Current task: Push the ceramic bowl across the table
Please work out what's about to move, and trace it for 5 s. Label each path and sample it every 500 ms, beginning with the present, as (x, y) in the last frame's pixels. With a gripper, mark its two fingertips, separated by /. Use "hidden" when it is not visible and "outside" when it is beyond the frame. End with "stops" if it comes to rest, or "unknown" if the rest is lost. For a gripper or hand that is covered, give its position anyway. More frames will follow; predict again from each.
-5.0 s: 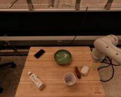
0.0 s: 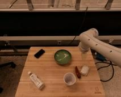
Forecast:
robot's right gripper: (83, 60)/(79, 48) (82, 59)/(77, 48) (81, 59)/(76, 48) (80, 59)/(76, 49) (79, 59)/(75, 49) (78, 58)/(74, 50) (76, 56)/(75, 53) (75, 55)/(74, 54) (74, 56)/(74, 55) (74, 56)/(73, 55) (73, 56)/(73, 55)

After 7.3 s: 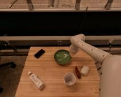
green ceramic bowl: (63, 57) (63, 57) (63, 57) (63, 57) (63, 57) (63, 57) (63, 57) (62, 57) (60, 57) (58, 58) (55, 58)
robot's right gripper: (71, 56)/(70, 56) (71, 56)/(70, 55) (70, 56)/(70, 56) (70, 57)/(68, 56) (66, 58)/(64, 56) (62, 59)/(60, 57) (59, 59)/(57, 58) (57, 60)/(55, 59) (55, 60)/(53, 59) (52, 61)/(50, 60) (50, 62)/(48, 61)

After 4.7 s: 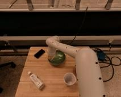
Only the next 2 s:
green ceramic bowl: (57, 58) (54, 59) (52, 59) (49, 60) (47, 61)
robot's right gripper: (51, 61)/(49, 60) (49, 62)/(47, 61) (47, 64)/(44, 63) (44, 65)/(42, 65) (43, 68)/(41, 67)

